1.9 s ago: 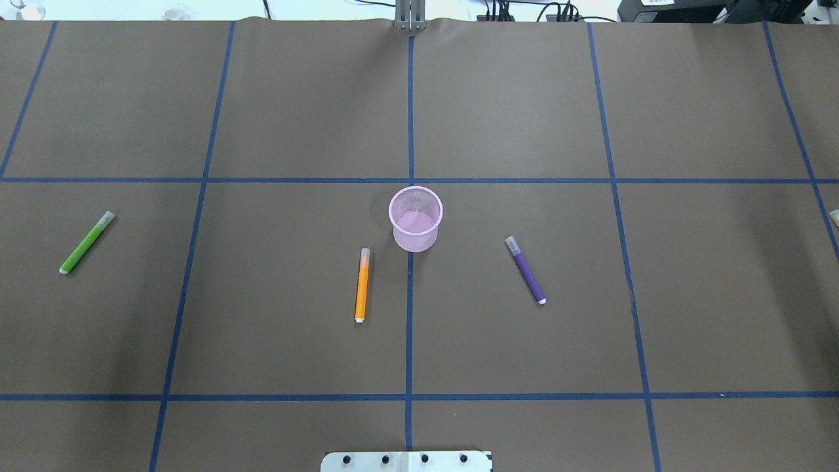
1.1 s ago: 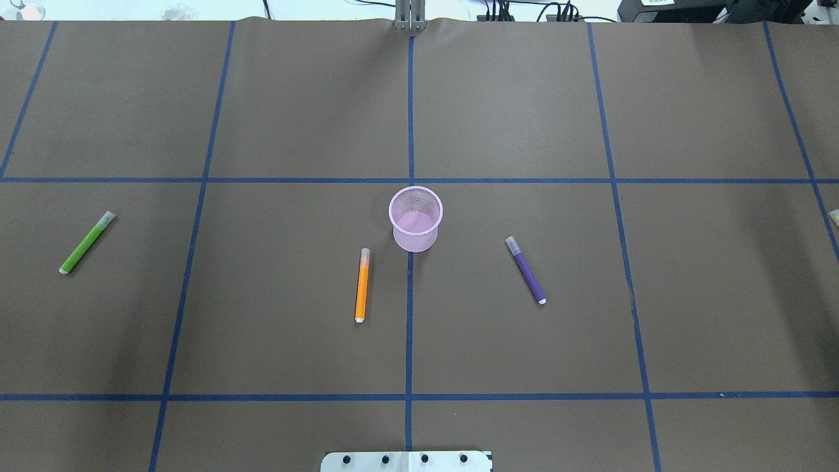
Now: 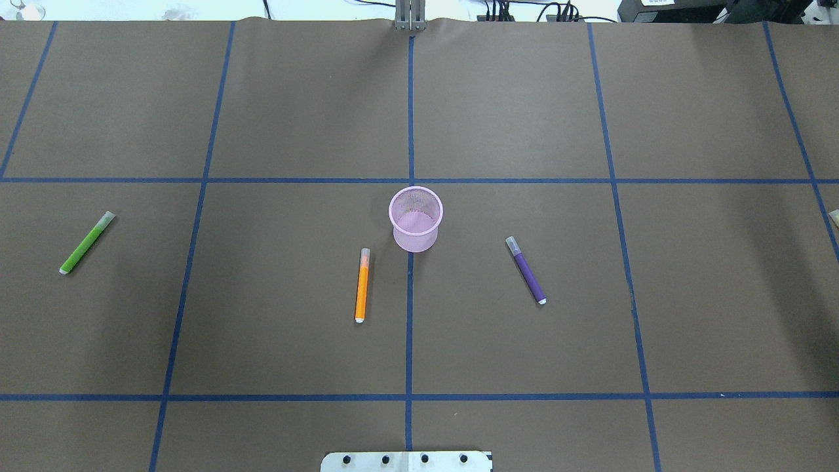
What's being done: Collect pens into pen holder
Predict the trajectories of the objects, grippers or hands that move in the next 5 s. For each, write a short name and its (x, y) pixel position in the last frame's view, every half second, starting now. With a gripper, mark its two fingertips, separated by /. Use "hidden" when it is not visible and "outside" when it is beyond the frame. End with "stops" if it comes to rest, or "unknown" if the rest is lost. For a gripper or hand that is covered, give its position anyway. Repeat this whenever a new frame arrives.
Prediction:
green pen: (87, 243) (87, 243) (87, 243) (87, 243) (87, 243) (87, 243) (87, 243) (87, 243) (87, 243) (92, 239) (93, 208)
robot's left gripper: outside outside/(21, 180) (22, 189)/(64, 207) (51, 205)/(92, 219) (74, 218)/(113, 233) (89, 224)/(121, 236) (92, 225)/(118, 236) (91, 228)/(114, 237) (94, 231)/(110, 237) (99, 233)/(106, 236) (105, 201)/(112, 203)

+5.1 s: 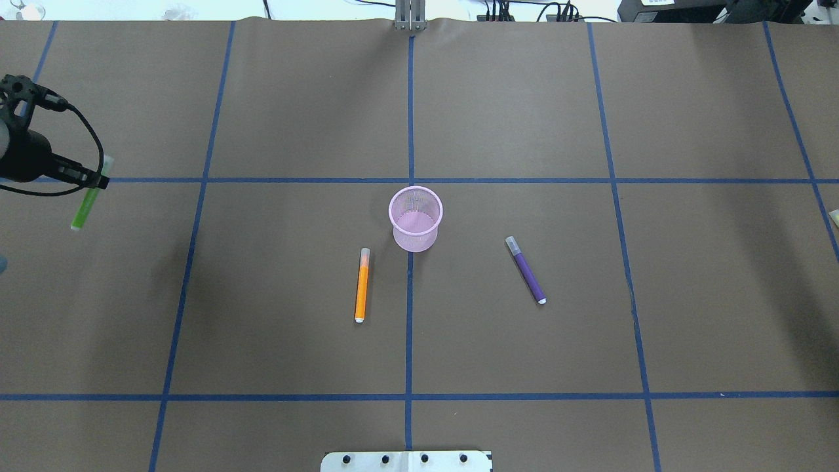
green pen: (92, 193) (126, 123) (162, 76) (195, 54) (232, 60) (255, 71) (257, 74) (258, 76) stops
robot's left gripper: (102, 182)/(110, 185) (135, 107)/(143, 108) (168, 56)/(177, 57) (199, 38)/(208, 39) (244, 47)/(252, 49) (257, 55)/(266, 57) (260, 59)/(269, 61) stops
robot's right gripper: outside outside outside outside (837, 234)/outside (834, 237)/outside (835, 239)/outside (836, 238)/outside stops

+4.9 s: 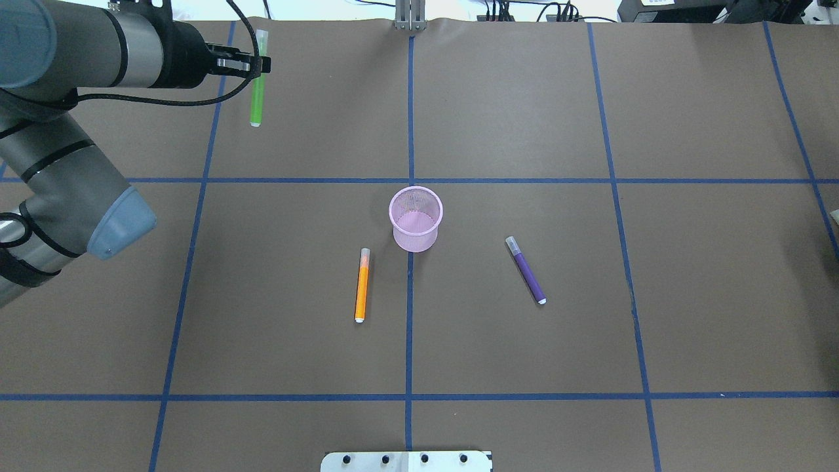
green pen: (260, 79) (275, 82) (321, 107) (383, 145) (421, 166) (423, 173) (420, 194) (418, 210) stops
yellow pen: (836, 219) (836, 217) (828, 196) (815, 164) (805, 138) (802, 130) (798, 119) (792, 104) (780, 77) (773, 56) (735, 53)
robot's left gripper: (261, 62)/(270, 64) (285, 67)/(294, 69) (337, 94)/(345, 97) (395, 132)/(402, 136) (425, 150)/(433, 153) (422, 158)/(429, 161) (417, 163)/(429, 168) (407, 158)/(442, 172) (392, 147)/(433, 153) (351, 153)/(400, 154) (327, 191)/(378, 192)
robot's right gripper: outside (828, 212)/(835, 209) (815, 179)/(822, 177) (801, 153)/(808, 150) (793, 129)/(800, 127) (791, 122)/(798, 119) (788, 115)/(795, 112) (782, 97)/(789, 94) (772, 69)/(779, 66) (765, 46)/(772, 43) (735, 39)/(742, 37)

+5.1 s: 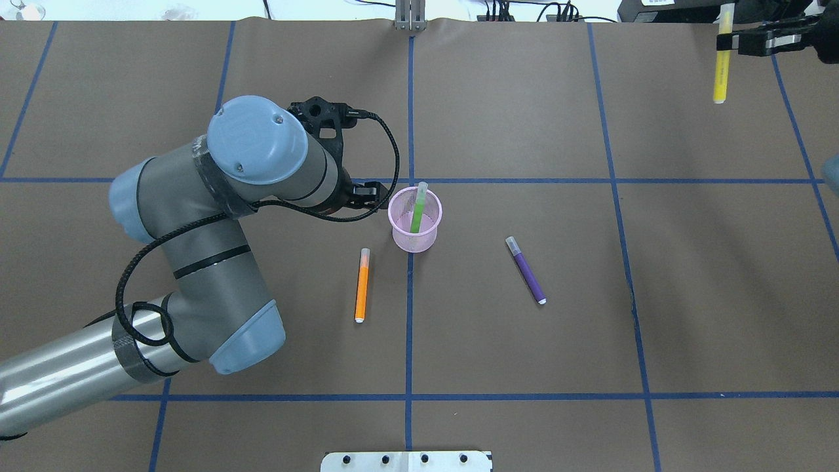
orange pen: (363, 286) (363, 286) (363, 286) (363, 286) (363, 286) (363, 286) (363, 286) (363, 286) (364, 286) (364, 286) (357, 255)
yellow pen: (722, 54) (706, 60) (690, 67) (674, 73) (674, 73) (668, 74) (657, 75) (652, 76) (650, 76) (650, 76) (632, 72)
robot's left gripper: (326, 202)/(376, 204) (330, 240)/(377, 244) (336, 260)/(376, 264) (341, 271)/(377, 276) (344, 276)/(379, 281) (346, 279)/(379, 283) (347, 281)/(379, 286) (352, 286)/(380, 290) (355, 286)/(377, 290) (363, 290)/(372, 291) (362, 252)/(372, 252)
robot's right gripper: (717, 43)/(724, 41) (680, 56)/(687, 53) (669, 61)/(677, 58) (667, 63)/(674, 61) (667, 64)/(674, 61) (659, 65)/(666, 63) (645, 66)/(652, 64) (643, 67)/(650, 64) (643, 67)/(650, 64) (643, 67)/(650, 64) (628, 57)/(635, 54)

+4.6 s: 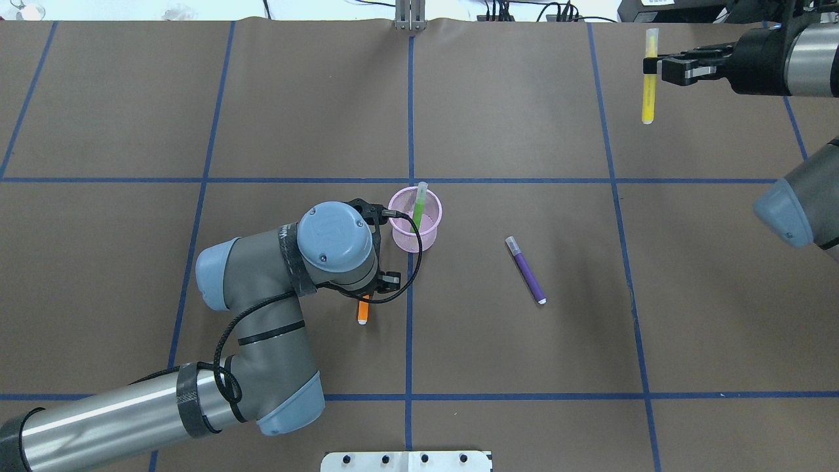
orange pen: (364, 286) (355, 248) (341, 203) (295, 129) (276, 119) (270, 122) (268, 125) (267, 126) (269, 110) (271, 87) (301, 110)
yellow pen: (650, 76) (627, 71) (591, 72) (472, 125) (431, 159) (411, 172) (412, 190) (416, 208) stops
robot's left gripper: (364, 289)/(373, 289) (357, 238)/(367, 238) (325, 185)/(335, 185) (290, 129)/(300, 127) (271, 125)/(281, 124) (269, 128)/(279, 126) (268, 130)/(277, 129) (268, 131)/(277, 129) (277, 113)/(286, 111) (270, 85)/(279, 83) (302, 114)/(311, 113)
robot's right gripper: (643, 66)/(650, 63) (620, 55)/(627, 53) (552, 69)/(559, 67) (455, 124)/(463, 121) (416, 156)/(424, 153) (404, 162)/(413, 159) (403, 178)/(411, 176) (395, 183)/(418, 175) (388, 183)/(423, 172) (411, 168)/(455, 162) (486, 144)/(532, 147)

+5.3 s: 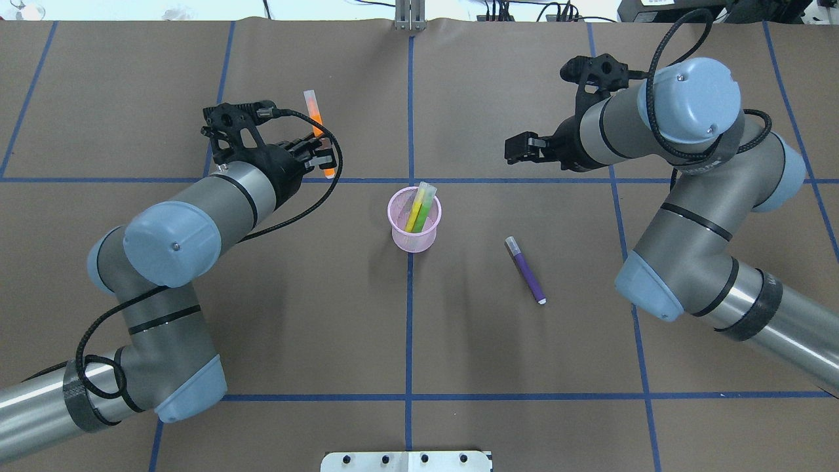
orange pen: (320, 134) (334, 135) (367, 157) (392, 165) (397, 165) (395, 165) (394, 164) stops
robot's left gripper: (319, 135)/(328, 134) (335, 136)/(344, 135) (369, 162)/(379, 163) (394, 166)/(404, 167) (397, 165)/(406, 166) (395, 165)/(404, 166) (394, 164)/(403, 165) (393, 163)/(402, 164) stops
robot's right gripper: (508, 159)/(557, 164) (515, 184)/(564, 189) (514, 200)/(562, 205) (506, 220)/(552, 220) (502, 247)/(546, 239) (506, 263)/(543, 254) (509, 267)/(539, 259) (512, 268)/(537, 260) (514, 267)/(533, 261) (519, 266)/(527, 263) (520, 256)/(528, 253)

